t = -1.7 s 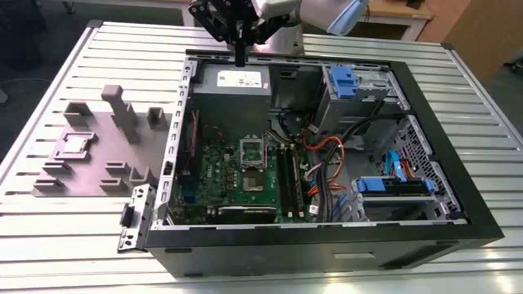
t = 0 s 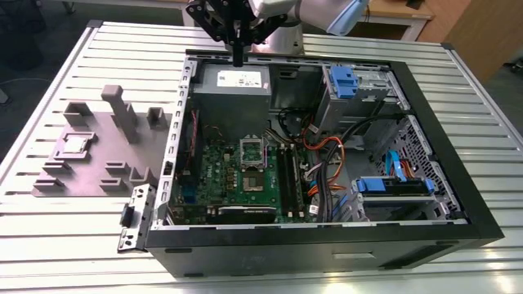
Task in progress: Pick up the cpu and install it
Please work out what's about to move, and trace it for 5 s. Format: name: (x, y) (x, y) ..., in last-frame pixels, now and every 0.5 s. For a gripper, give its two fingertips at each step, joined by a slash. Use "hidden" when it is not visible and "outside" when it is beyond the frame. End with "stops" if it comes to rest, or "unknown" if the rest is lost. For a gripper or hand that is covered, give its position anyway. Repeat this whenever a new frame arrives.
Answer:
gripper: (240, 66)/(240, 66) (239, 66)/(238, 66) (237, 66)/(236, 66) (237, 66)/(236, 66) (235, 66)/(234, 66) (230, 66)/(230, 66) (229, 66)/(228, 66) (228, 66)/(227, 66) (226, 66)/(225, 66) stops

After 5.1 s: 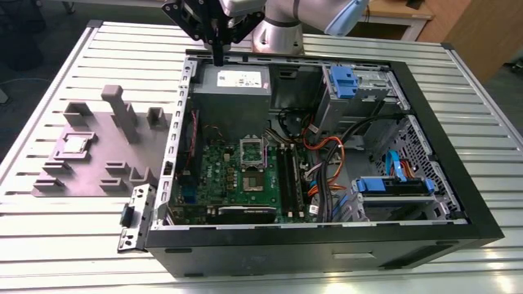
gripper: (221, 66)/(221, 65) (219, 65)/(219, 65) (217, 65)/(217, 65) (215, 65)/(215, 65) (213, 65)/(213, 65) (212, 65)/(211, 65) (210, 65)/(209, 65) (208, 65)/(208, 65) (207, 65)/(206, 65) (205, 65)/(204, 65) (202, 65)/(202, 65)

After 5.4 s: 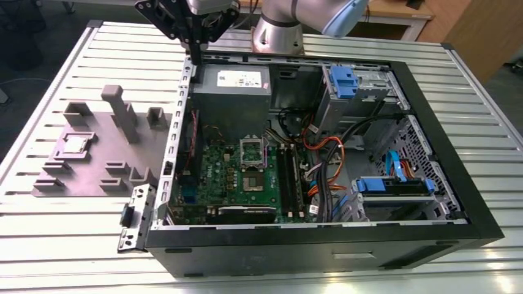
gripper: (200, 65)/(200, 65) (198, 65)/(197, 65) (195, 65)/(195, 65) (194, 65)/(194, 65) (193, 65)/(193, 65) (193, 65)/(192, 65) (192, 65)/(191, 65) (191, 65)/(190, 65) stops

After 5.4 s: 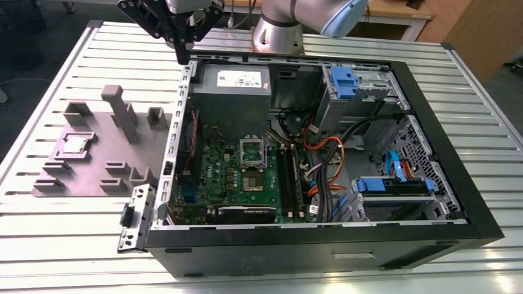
gripper: (187, 65)/(186, 65) (185, 65)/(185, 65) (184, 65)/(183, 65) (183, 65)/(182, 65) (182, 65)/(181, 65) (180, 65)/(180, 65) (179, 65)/(179, 65) (178, 65)/(177, 65) stops

